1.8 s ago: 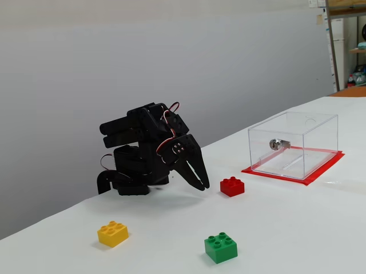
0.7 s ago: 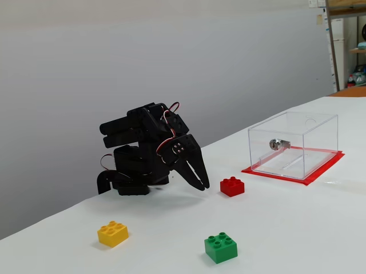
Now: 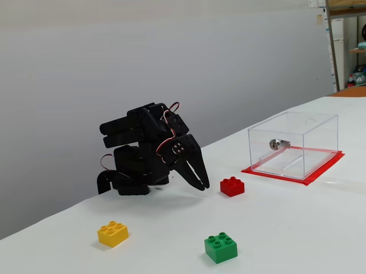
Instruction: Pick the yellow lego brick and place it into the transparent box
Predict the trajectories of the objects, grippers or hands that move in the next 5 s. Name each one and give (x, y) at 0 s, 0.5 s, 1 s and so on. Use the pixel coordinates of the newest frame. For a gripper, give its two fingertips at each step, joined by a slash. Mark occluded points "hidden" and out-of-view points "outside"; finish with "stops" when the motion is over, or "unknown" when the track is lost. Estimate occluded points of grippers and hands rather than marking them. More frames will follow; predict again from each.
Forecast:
gripper: (205, 190)/(203, 190) (205, 190)/(203, 190) (205, 190)/(203, 190) (205, 190)/(203, 190) (208, 170)/(207, 171) (205, 150)/(204, 150) (192, 131)/(189, 132) (158, 155)/(155, 155) (140, 169)/(137, 170) (119, 176)/(99, 178) (120, 191)/(94, 192)

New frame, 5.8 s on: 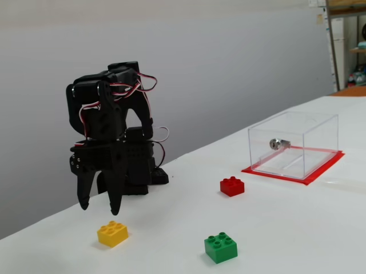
yellow lego brick: (113, 234) (113, 234) (113, 234) (113, 234) (114, 234) (118, 233) (121, 217) (127, 163) (141, 110) (168, 60) (214, 37)
gripper: (110, 215)/(87, 212) (113, 228)/(90, 225) (118, 230)/(96, 226) (120, 237)/(98, 232) (119, 239)/(98, 234) (120, 239)/(108, 236) (124, 227)/(111, 226) (130, 164)/(115, 167) (144, 98)/(129, 103) (166, 41)/(152, 47) (222, 31)/(213, 37)

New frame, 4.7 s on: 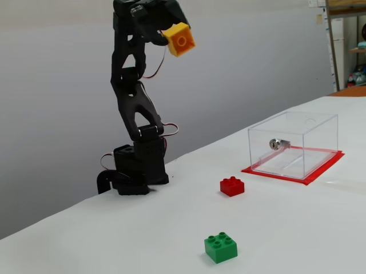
yellow lego brick: (178, 39) (231, 49) (257, 74) (272, 90) (284, 102) (284, 103) (289, 108) (295, 134) (296, 149) stops
gripper: (188, 34)/(175, 41) (238, 42)/(231, 47) (263, 69)/(261, 73) (285, 84)/(286, 88) (285, 96)/(287, 100) (284, 96)/(287, 100) (291, 106)/(293, 109) (293, 106)/(297, 111) (294, 101)/(298, 107) (277, 83)/(278, 83) (236, 100)/(235, 100)

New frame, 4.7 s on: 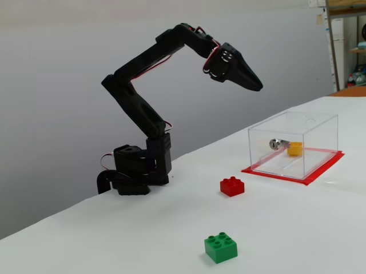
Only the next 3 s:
gripper: (261, 88)/(261, 89) (228, 109)/(226, 110) (211, 149)/(210, 150) (204, 175)/(203, 175) (202, 191)/(200, 192) stops

